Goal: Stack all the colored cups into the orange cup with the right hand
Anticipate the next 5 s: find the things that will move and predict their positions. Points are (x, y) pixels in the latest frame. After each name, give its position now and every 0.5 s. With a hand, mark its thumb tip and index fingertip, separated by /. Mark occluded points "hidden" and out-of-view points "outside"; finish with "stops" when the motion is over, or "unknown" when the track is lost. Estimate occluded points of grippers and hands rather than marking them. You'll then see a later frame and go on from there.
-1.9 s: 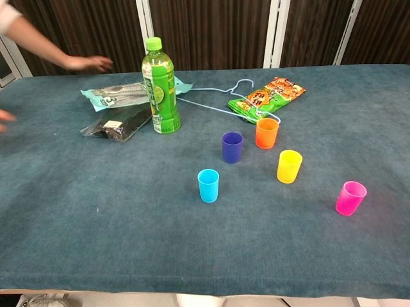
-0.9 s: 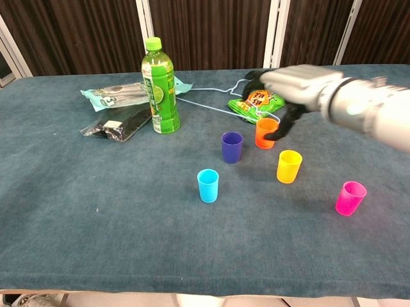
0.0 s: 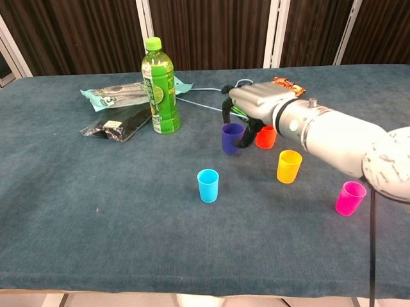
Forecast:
dark blue cup: (233, 138) (270, 103) (266, 124) (266, 129) stops
yellow cup: (289, 166) (289, 166) (289, 166) (289, 166) (289, 166) (290, 161) (277, 95) (272, 115) (267, 131) stops
five-fingered robot hand: (234, 143)/(227, 123) (272, 107)/(266, 87) (274, 122)/(259, 93) (293, 151)/(269, 120) (300, 170)/(277, 145) (291, 166)/(281, 151) (277, 98)/(270, 84) (272, 118)/(266, 104) (245, 146)/(218, 97) (219, 196)/(188, 155) (214, 193)/(196, 168)

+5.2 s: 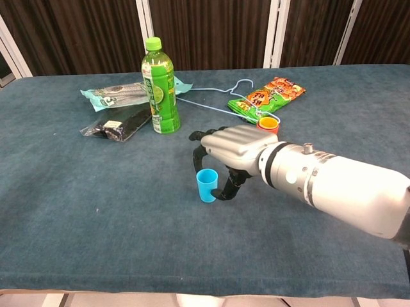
light blue cup: (207, 185) (220, 134) (259, 107) (272, 113) (271, 123) (268, 130) stops
pink cup: hidden (350, 198) (350, 198) (350, 198) (350, 198) (350, 198) (350, 198) (343, 184) (309, 116) (280, 104) (270, 124)
five-fingered robot hand: (212, 192)/(199, 173) (222, 142)/(214, 119) (260, 114)/(256, 94) (273, 119)/(269, 100) (289, 147)/(267, 110) (318, 183)/(274, 128) (361, 207)/(324, 172) (349, 190)/(330, 168) (314, 122)/(304, 102) (280, 108)/(277, 91) (273, 118)/(261, 88)

